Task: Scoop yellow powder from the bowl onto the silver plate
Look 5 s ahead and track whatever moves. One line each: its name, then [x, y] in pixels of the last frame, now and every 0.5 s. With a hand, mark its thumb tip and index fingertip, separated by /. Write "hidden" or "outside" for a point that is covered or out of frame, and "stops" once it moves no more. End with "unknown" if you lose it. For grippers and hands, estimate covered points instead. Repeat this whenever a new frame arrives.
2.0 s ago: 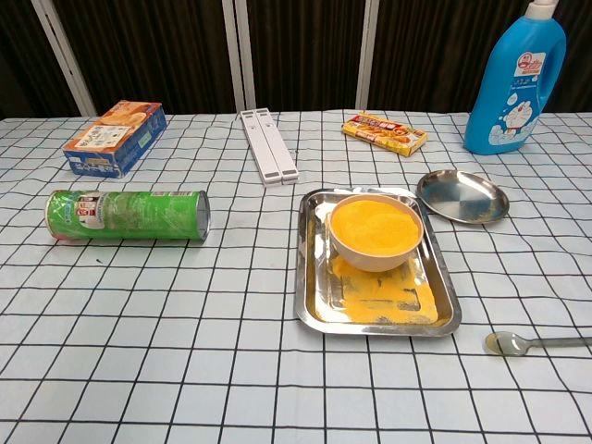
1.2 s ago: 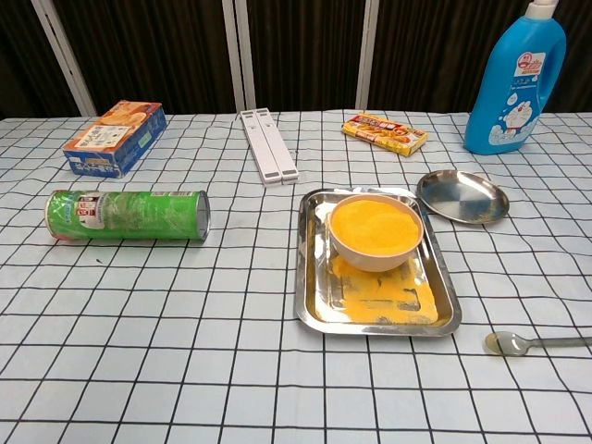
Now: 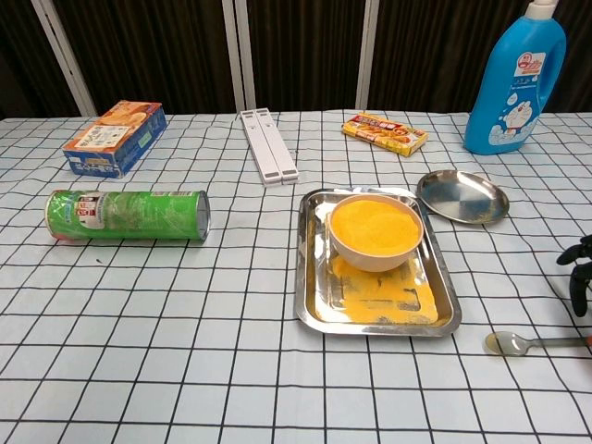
metal spoon: [540, 343] [540, 343] [540, 343] [540, 343] [540, 344] [541, 336] [543, 300] [540, 260] [529, 226] [493, 187] [452, 179]
five-fingered robot hand: [588, 340]/[580, 314] [590, 357]/[579, 333] [582, 355]/[571, 328] [575, 348]/[568, 330] [578, 351]/[575, 338] [579, 345]/[576, 332] [581, 310]/[579, 296] [583, 271]/[583, 258] [572, 231]/[584, 220] [530, 185]/[555, 175] [481, 173]/[503, 159]

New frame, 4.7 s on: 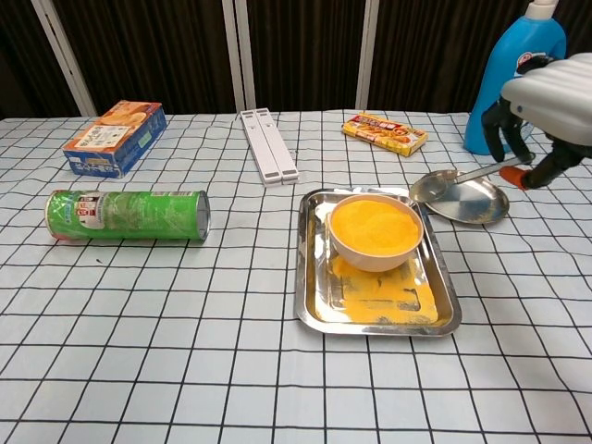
metal spoon: [471, 176] [440, 181] [429, 187] [423, 198] [422, 190] [421, 187] [415, 196] [405, 187] [395, 195] [399, 205] [418, 199]
five-fingered robot hand: [503, 172]/[527, 160] [466, 173]/[487, 158] [454, 176]/[455, 165] [445, 188]/[440, 177] [440, 180]/[435, 169] [436, 177]/[431, 168] [429, 189]/[424, 179] [421, 179]/[415, 167] [411, 186]/[406, 175] [418, 194]/[414, 184] [439, 187]/[434, 177]

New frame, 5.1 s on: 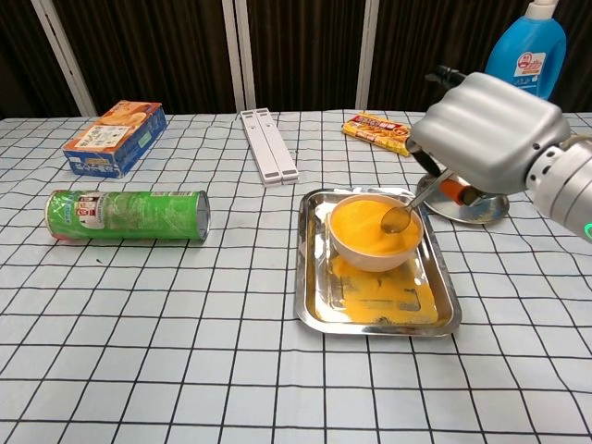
metal spoon: [422, 196] [407, 209] [414, 205] [418, 190] [418, 179] [420, 199] [413, 191] [411, 186] [412, 183] [423, 170] [456, 151]
five-fingered robot hand: [442, 185]/[438, 174] [428, 196]/[424, 186] [437, 193]/[433, 183] [439, 179]/[435, 168] [439, 168]/[435, 156] [441, 189]/[437, 179] [430, 182]/[425, 172] [425, 178]/[421, 168] [429, 174]/[424, 164] [442, 162]/[447, 150] [477, 144]/[505, 132]

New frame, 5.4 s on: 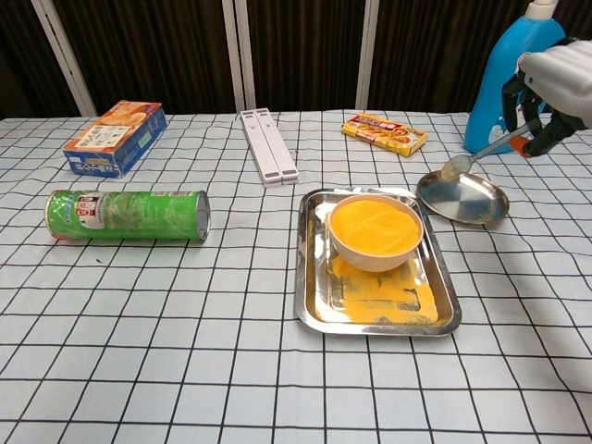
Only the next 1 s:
metal spoon: [489, 149] [499, 175] [490, 196]
five-fingered robot hand: [512, 141]/[536, 130] [522, 169]/[542, 159] [526, 179]/[526, 138]

